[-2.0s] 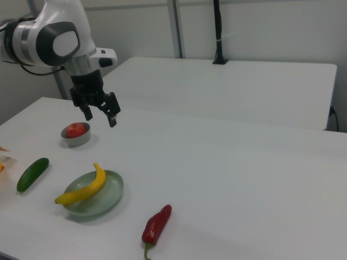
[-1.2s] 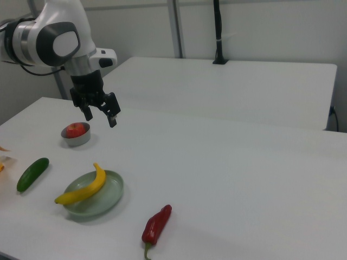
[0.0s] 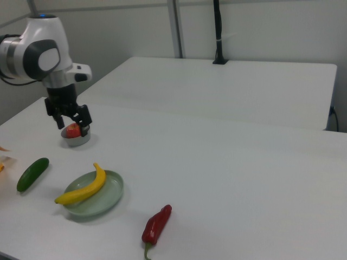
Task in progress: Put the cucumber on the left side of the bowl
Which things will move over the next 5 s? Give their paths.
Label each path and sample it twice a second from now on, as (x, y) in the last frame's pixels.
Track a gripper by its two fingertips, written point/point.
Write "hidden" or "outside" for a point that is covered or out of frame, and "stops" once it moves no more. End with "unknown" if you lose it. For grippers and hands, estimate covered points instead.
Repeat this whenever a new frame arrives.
green cucumber: (33, 174) (33, 174) (33, 174) (33, 174) (33, 173) (37, 171) (43, 166) (55, 150) (60, 135) (53, 125) (46, 114)
gripper: (83, 136)/(62, 129) (56, 140)/(36, 134) (40, 152)/(20, 146) (41, 167)/(23, 163) (41, 173)/(24, 170) (38, 175)/(29, 174) (49, 166)/(40, 164) (61, 150)/(52, 147) (70, 139)/(61, 137) (71, 128)/(62, 126) (52, 116)/(44, 111)

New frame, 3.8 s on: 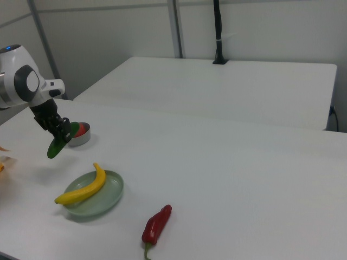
green cucumber: (63, 139) (56, 129) (49, 118) (47, 113) (52, 120) (57, 124) (59, 125) (58, 130) (56, 135) stops
gripper: (68, 141)/(59, 139) (72, 135)/(62, 132) (59, 121)/(51, 117) (48, 116)/(40, 111) (54, 124)/(47, 119) (61, 127)/(53, 122) (64, 127)/(53, 121) (66, 126)/(52, 119) (77, 106)/(62, 97) (81, 88)/(66, 78) (88, 108)/(71, 106)

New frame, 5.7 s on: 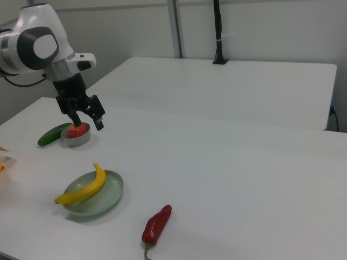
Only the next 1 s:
gripper: (100, 129)/(79, 126) (103, 134)/(83, 127) (106, 139)/(87, 132)

